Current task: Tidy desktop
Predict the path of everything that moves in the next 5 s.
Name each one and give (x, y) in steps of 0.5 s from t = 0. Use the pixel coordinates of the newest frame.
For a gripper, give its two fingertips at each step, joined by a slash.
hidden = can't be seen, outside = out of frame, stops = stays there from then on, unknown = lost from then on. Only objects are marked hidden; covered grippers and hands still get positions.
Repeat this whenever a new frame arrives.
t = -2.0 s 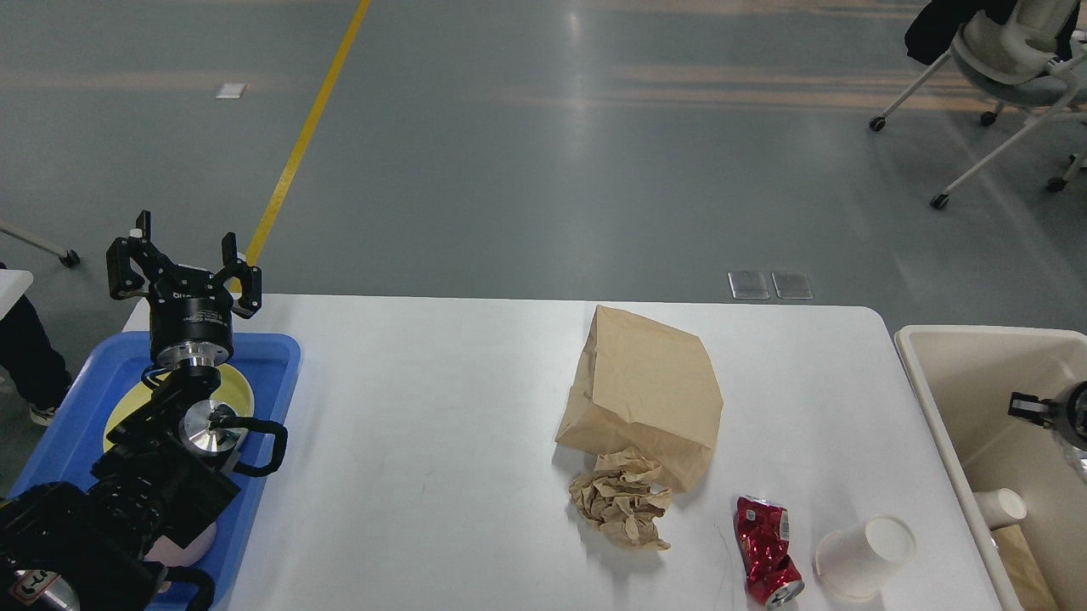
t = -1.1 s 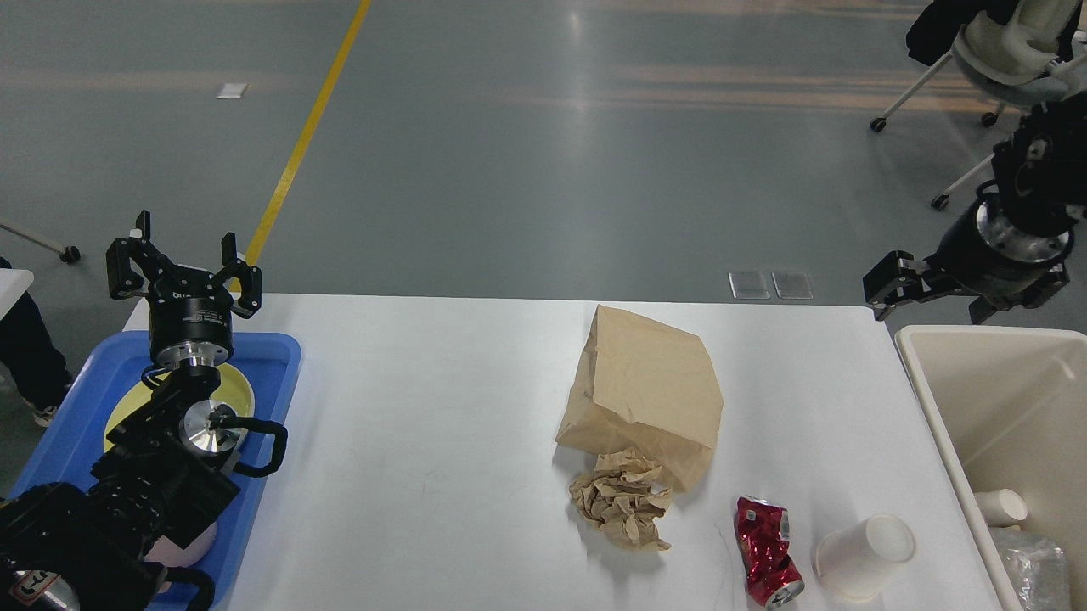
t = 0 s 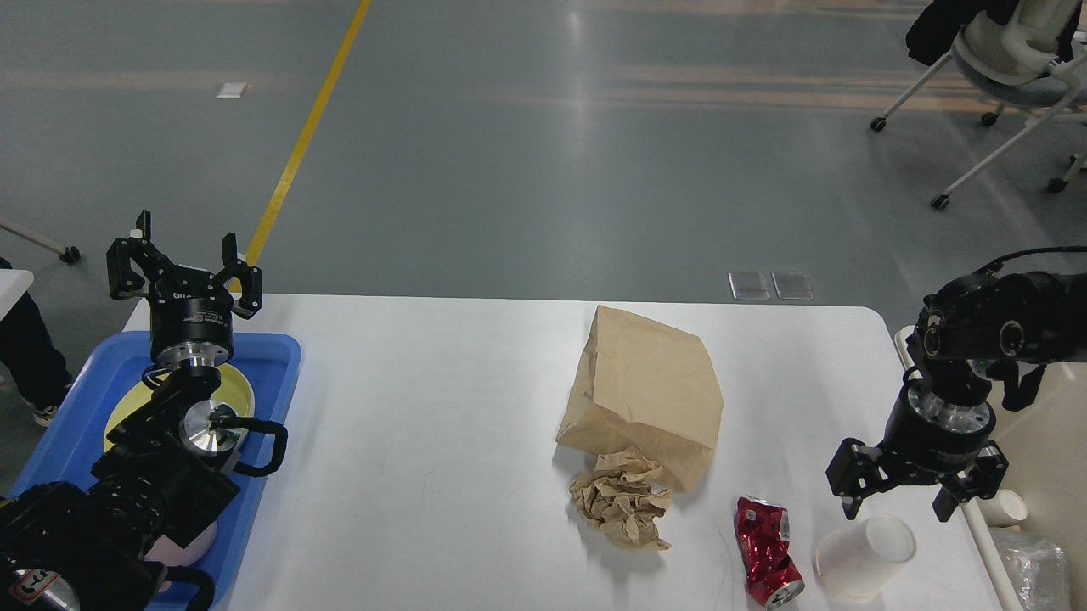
white paper cup: (863, 558) (863, 558) (866, 562) (871, 570) (893, 445) (941, 262) (1023, 407) (992, 516) hidden hidden hidden
robot's right gripper: (849, 518)/(933, 519) (856, 536)/(938, 538) (865, 555)/(917, 555) (888, 571)/(888, 571) (902, 402)/(902, 402) (985, 240)/(985, 240) (1080, 415)/outside (1035, 438)/outside (904, 283)/(984, 298) (793, 347)/(878, 341) (763, 502)/(838, 505)

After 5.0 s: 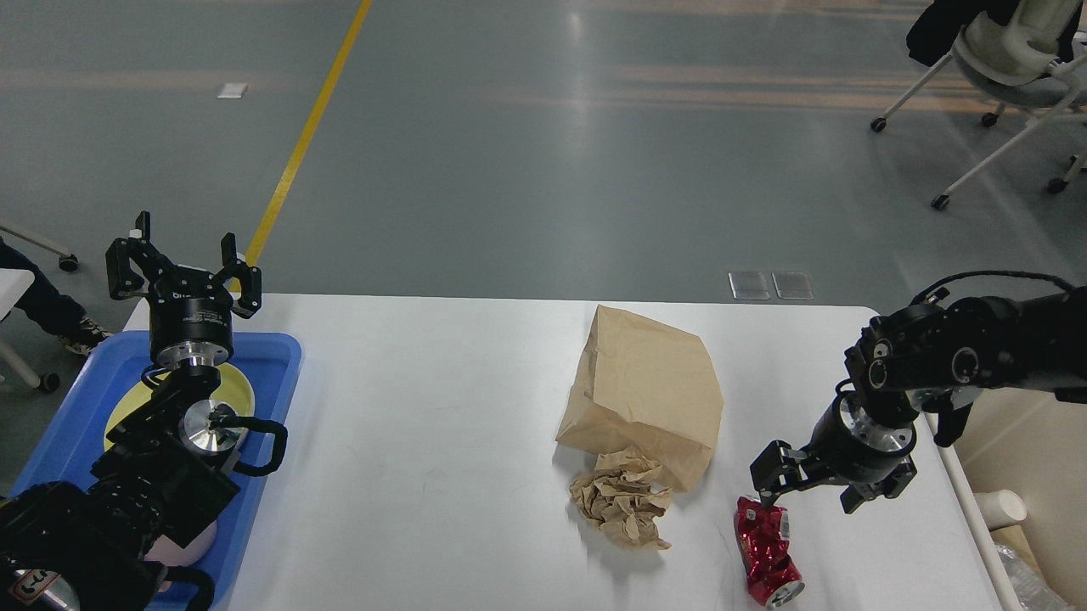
crushed red can: (768, 552) (768, 552) (767, 551) (763, 547) (793, 508) (766, 505) stops
robot's right gripper: (761, 505)/(835, 508) (745, 538)/(816, 545) (760, 552)/(760, 552) (765, 546)/(765, 546) (811, 422)/(811, 422) (792, 426)/(848, 440) (793, 370)/(865, 387) (821, 369)/(903, 379) (743, 481)/(812, 497) (739, 490)/(805, 504) (738, 488)/(794, 501)

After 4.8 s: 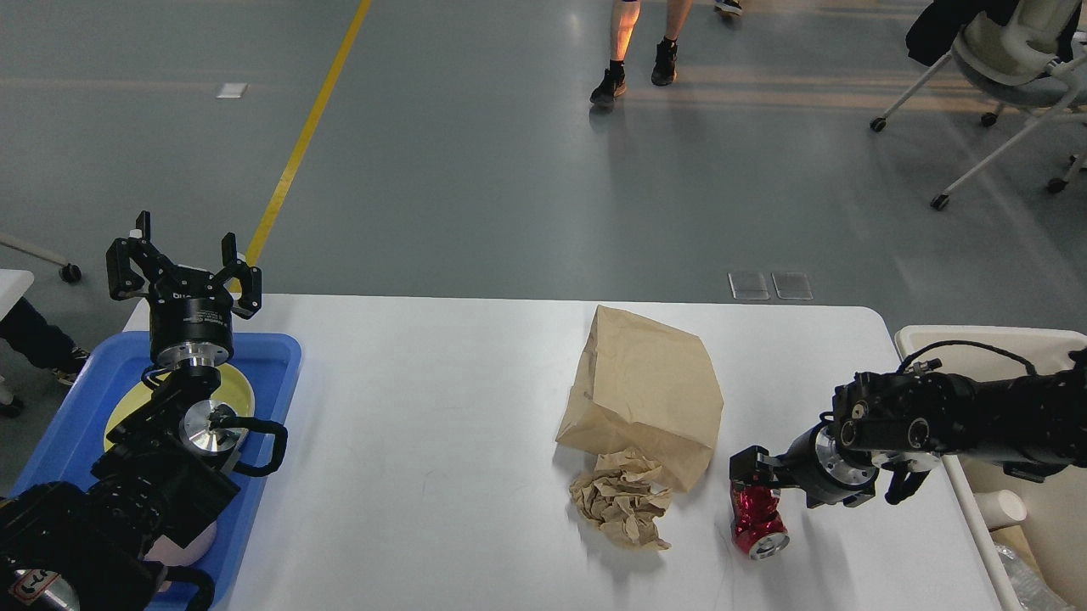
crushed red can: (758, 509) (762, 513) (778, 482) (821, 387) (944, 262) (1046, 332) (1039, 491) (1004, 543) (1000, 535) stops
robot's right gripper: (738, 485)/(801, 499) (757, 502)/(757, 502) (759, 489)/(759, 489) (807, 393)/(807, 393) (918, 186)/(918, 186) (1064, 322)/outside (1029, 403)/outside (853, 272)/(931, 272) (746, 365)/(827, 349) (624, 479)/(691, 482) (602, 497)/(666, 508)

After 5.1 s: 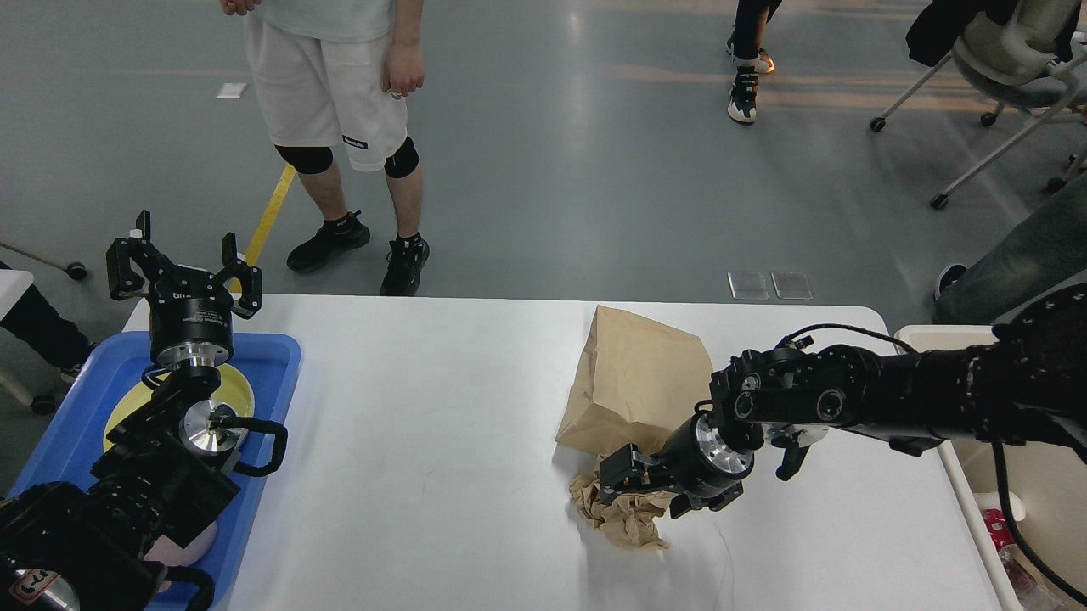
crumpled brown paper: (622, 502) (602, 510) (629, 434) (803, 284) (1017, 370) hidden hidden hidden hidden hidden hidden
robot's right gripper: (602, 502)/(659, 513) (617, 524)/(617, 524) (640, 450)/(640, 450) (825, 276)/(825, 276) (1035, 386)/outside (1009, 400)/(1085, 436) (919, 276)/(1000, 281) (747, 284)/(824, 262) (659, 339)/(734, 331) (586, 384)/(655, 374) (570, 391)/(636, 384)

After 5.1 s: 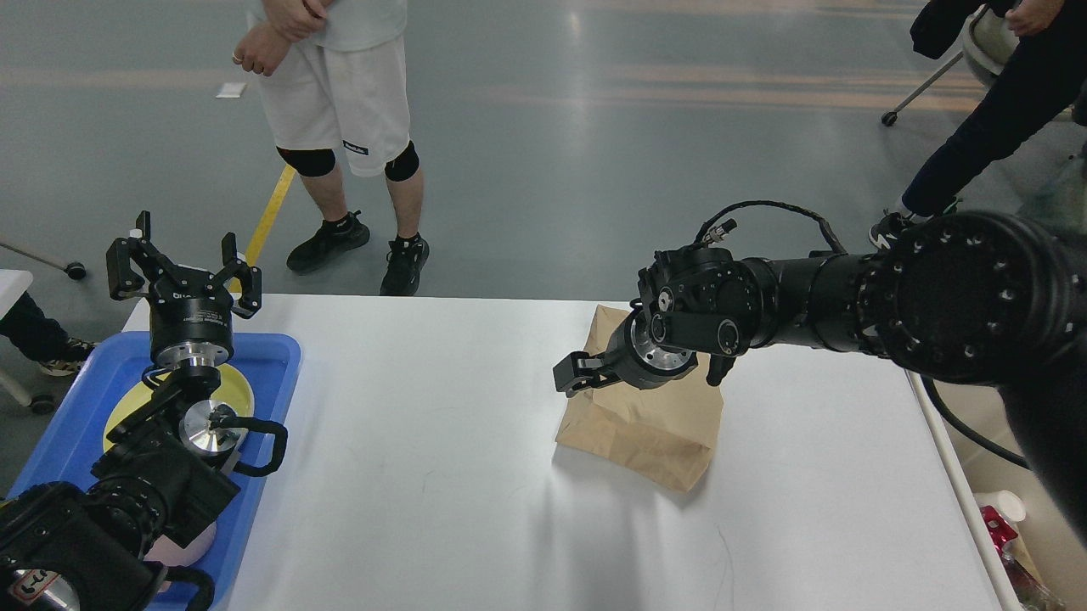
brown paper bag: (642, 397) (642, 397) (644, 399) (642, 402) (637, 406) (646, 399) (664, 392) (717, 335) (845, 274) (1035, 421) (1005, 514)
robot's right gripper: (568, 389)/(634, 382) (554, 399)/(619, 393) (556, 409)/(620, 404) (561, 411)/(609, 407) (576, 410)/(590, 409) (603, 410)/(603, 410) (630, 398)/(630, 398) (701, 316)/(701, 316) (915, 272)/(915, 272) (994, 399)/(1079, 422) (940, 333)/(1011, 366)

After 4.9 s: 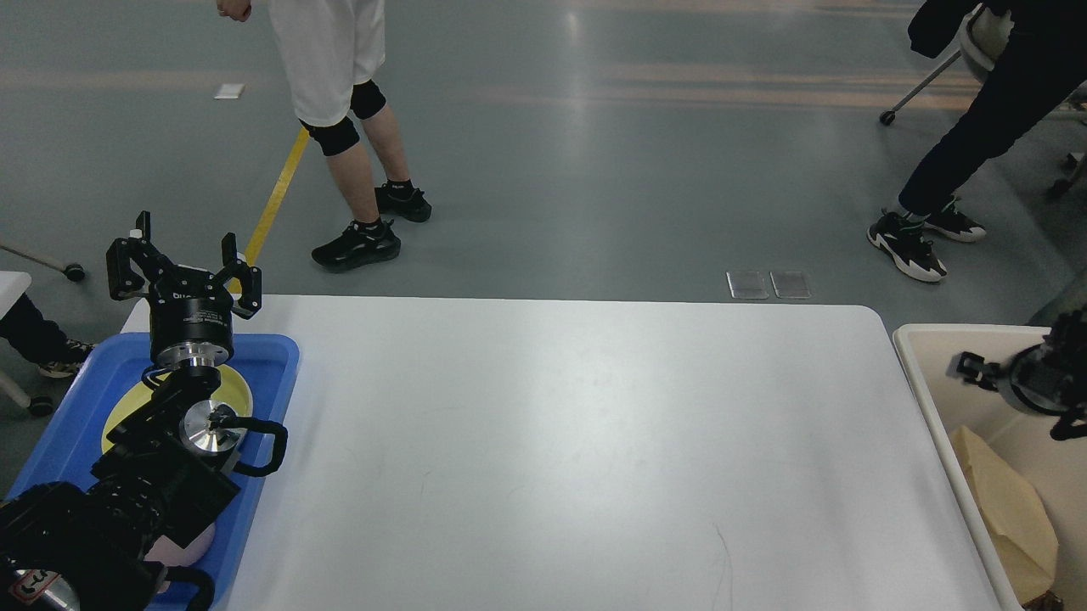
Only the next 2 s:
robot's right gripper: (968, 380)/(1048, 406) (867, 178)/(894, 237) (873, 113)/(848, 181) (806, 151)/(782, 213) (820, 140)/(795, 202)

